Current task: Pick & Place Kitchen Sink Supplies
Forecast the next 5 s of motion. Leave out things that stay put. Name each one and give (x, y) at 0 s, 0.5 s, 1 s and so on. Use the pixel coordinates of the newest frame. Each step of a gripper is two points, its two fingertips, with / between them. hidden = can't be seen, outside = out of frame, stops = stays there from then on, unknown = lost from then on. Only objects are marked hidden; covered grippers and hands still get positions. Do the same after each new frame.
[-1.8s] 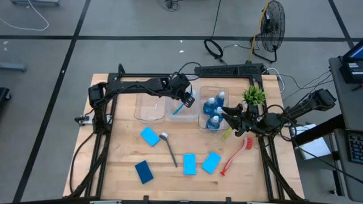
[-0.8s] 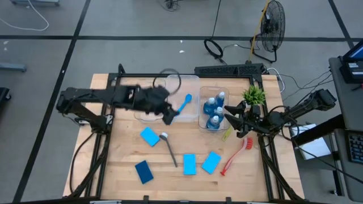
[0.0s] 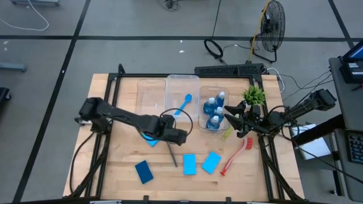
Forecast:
gray dish brush: (169, 149) (169, 149) (169, 149) (169, 149) (169, 150) (166, 154) (180, 150) (185, 150) (187, 130) (181, 103) (180, 87)
robot's left gripper: (169, 133)/(179, 135) (162, 140)/(172, 142) (168, 149)/(177, 149) (166, 148)/(172, 148) (167, 148)/(168, 148) (166, 153)/(167, 153) (184, 151)/(184, 152) (188, 155)/(188, 155) (190, 131)/(190, 132) (184, 99)/(184, 99) (183, 83)/(183, 83)

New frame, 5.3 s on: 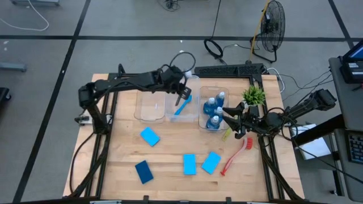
gray dish brush: (183, 87) (185, 93) (185, 96) (182, 100) (179, 104) stops
robot's left gripper: (185, 88)/(186, 88) (186, 93)/(186, 94) (186, 96)/(186, 96) (185, 95)/(187, 96) (187, 94)/(190, 97) (189, 98)/(192, 101) (183, 94)/(186, 98) (177, 95)/(181, 101) (171, 94)/(174, 100) (157, 94)/(160, 100) (155, 95)/(158, 101)
robot's right gripper: (222, 116)/(223, 109) (222, 116)/(223, 109) (222, 116)/(223, 109) (222, 116)/(223, 109) (222, 116)/(222, 109) (223, 117)/(223, 110) (231, 124)/(229, 116) (232, 128)/(232, 119) (238, 132)/(238, 124) (245, 142)/(242, 134) (241, 159)/(240, 155)

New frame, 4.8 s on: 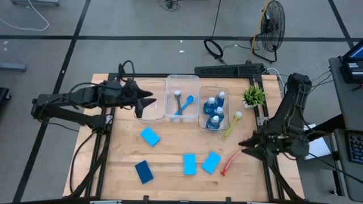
robot's right gripper: (242, 150)/(239, 145) (242, 161)/(241, 159) (238, 159)/(235, 155) (248, 151)/(249, 145) (251, 156)/(258, 153) (243, 160)/(250, 161) (236, 152)/(243, 154) (236, 151)/(243, 153) (233, 151)/(241, 153) (233, 154)/(240, 156) (235, 155)/(242, 156)

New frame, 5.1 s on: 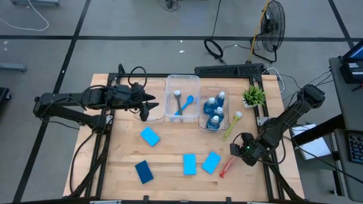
red dish brush: (236, 157) (236, 157) (235, 158) (235, 158) (235, 158) (235, 159) (230, 160) (222, 145) (215, 124) (206, 103) (193, 89)
robot's left gripper: (156, 97)/(159, 103) (156, 97)/(159, 103) (157, 96)/(160, 102) (157, 97)/(159, 103) (157, 97)/(159, 104) (159, 101)/(160, 108) (159, 102)/(160, 109) (151, 106)/(151, 113) (146, 106)/(145, 113) stops
robot's right gripper: (235, 155)/(242, 156) (234, 153)/(241, 154) (236, 153)/(239, 153) (236, 154)/(238, 154) (236, 154)/(236, 154) (232, 158)/(233, 158) (228, 162)/(229, 163) (220, 145)/(220, 145) (213, 122)/(213, 122) (204, 104)/(203, 104) (191, 90)/(191, 90)

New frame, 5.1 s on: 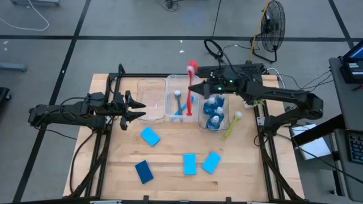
red dish brush: (191, 87) (185, 89) (185, 92) (183, 95) (184, 95) (181, 97) stops
robot's right gripper: (189, 88)/(189, 88) (183, 90)/(183, 90) (184, 95)/(184, 94) (182, 97)/(183, 97) (183, 98)/(183, 98) (182, 99)/(183, 98) (179, 98)/(181, 96) (185, 100)/(185, 96) (214, 113)/(215, 108) (235, 116)/(239, 114) (238, 127)/(242, 126)

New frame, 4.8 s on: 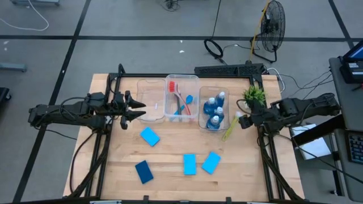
robot's right gripper: (239, 122)/(243, 121) (237, 129)/(241, 129) (234, 126)/(238, 127) (232, 121)/(236, 123) (233, 121)/(237, 123) (232, 122)/(236, 125) (232, 123)/(235, 126) (237, 120)/(241, 124) (236, 119)/(240, 122) (234, 118)/(239, 121) (236, 121)/(241, 123)

